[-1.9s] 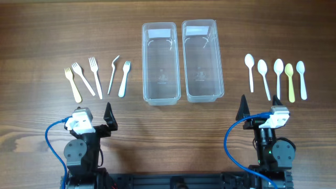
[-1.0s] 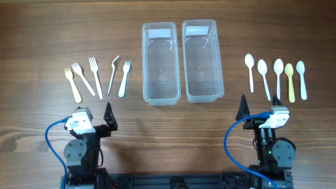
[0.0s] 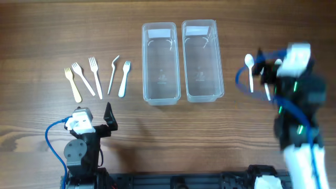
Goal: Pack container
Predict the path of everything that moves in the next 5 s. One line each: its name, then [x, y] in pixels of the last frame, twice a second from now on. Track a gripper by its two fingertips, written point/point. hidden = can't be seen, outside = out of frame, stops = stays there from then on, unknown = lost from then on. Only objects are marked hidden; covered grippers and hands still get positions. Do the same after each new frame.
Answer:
white plastic spoon: [250, 72] [250, 72] [250, 72] [250, 72] [250, 72] [250, 72] [250, 72] [251, 72] [251, 70] [238, 45] [219, 55]
robot's right gripper: [260, 48]/[295, 48] [245, 39]/[274, 35] [251, 51]/[278, 49] [247, 62]/[270, 61] [246, 76]/[258, 76] [246, 70]/[258, 70] [245, 73]/[257, 74] [251, 73]/[252, 73] [252, 70]/[253, 70] [236, 46]/[237, 46] [201, 49]/[202, 49]

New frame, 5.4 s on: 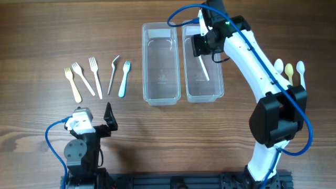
white plastic spoon: hidden hidden [264, 79] [264, 79] [264, 79] [265, 79] [267, 69] [258, 55] [221, 46] [198, 65] [198, 65]
robot's right gripper: [194, 49]/[208, 47] [239, 53]/[252, 52] [262, 69]/[274, 69] [261, 77]/[273, 77] [258, 82]/[269, 82] [259, 82]/[267, 82] [263, 81]/[263, 81] [264, 52]/[264, 52] [212, 41]/[212, 41] [193, 49]/[207, 47] [255, 52]/[270, 52]

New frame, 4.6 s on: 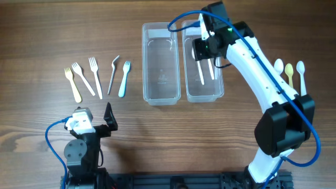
white plastic spoon: [278, 78] [278, 78] [278, 78] [278, 78] [278, 78] [277, 78] [278, 71] [258, 49] [213, 34] [207, 51] [207, 62]
robot's right gripper: [197, 52]/[210, 49] [262, 54]/[278, 55] [272, 72]/[287, 73] [273, 76]/[287, 78] [274, 74]/[286, 75] [271, 77]/[281, 78] [274, 78]/[275, 78] [265, 36]/[266, 36] [209, 33]/[209, 33] [201, 50]/[215, 48] [286, 53]/[304, 56]

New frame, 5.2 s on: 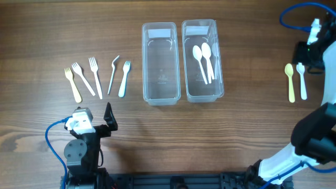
yellow plastic spoon: [290, 82] [290, 82] [288, 77] [282, 63] [236, 39] [196, 47] [188, 61] stops
robot's right gripper: [296, 59]/[312, 62] [287, 73]/[298, 75] [284, 77]/[289, 77] [284, 68]/[285, 68] [235, 28]/[236, 28] [190, 45]/[201, 42] [256, 31]/[287, 30] [317, 43]/outside [293, 70]/[314, 72] [294, 74]/[315, 76] [292, 73]/[311, 75]

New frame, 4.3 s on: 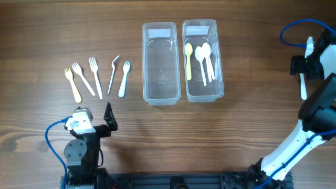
white plastic spoon: [201, 65] [201, 65] [201, 65] [201, 65] [201, 65] [202, 69] [203, 77] [203, 80] stops
white spoon with wide handle: [302, 80] [300, 79] [299, 78] [294, 66] [248, 35] [214, 44] [198, 53] stops
robot's left gripper: [81, 107]/[108, 104] [81, 107]/[108, 104] [81, 107]/[108, 104] [81, 107]/[108, 104] [81, 107]/[108, 104] [81, 107]/[108, 104] [81, 107]/[108, 104] [81, 107]/[108, 104] [80, 104]/[107, 101] [71, 70]/[100, 61] [92, 65]/[112, 59]
robot's right gripper: [294, 72]/[315, 75] [293, 72]/[312, 75] [295, 74]/[303, 75] [297, 71]/[298, 71] [249, 30]/[250, 30] [203, 31]/[203, 31] [196, 36]/[210, 33] [258, 22]/[289, 21] [262, 24]/[294, 21] stops

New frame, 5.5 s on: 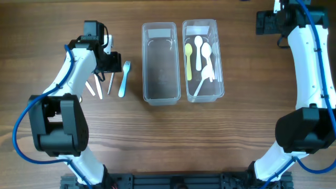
white plastic fork: [113, 75] [113, 75] [113, 74] [113, 67] [121, 43] [139, 57] [157, 71] [160, 74] stops
robot's left gripper: [105, 67]/[120, 66] [106, 69]/[117, 69] [110, 73]/[116, 73] [112, 71]/[112, 71] [134, 41]/[134, 41] [158, 57]/[164, 57] [130, 51]/[146, 50] [111, 56]/[126, 54] [119, 70]/[131, 70] [120, 65]/[132, 65] [121, 65]/[132, 66]

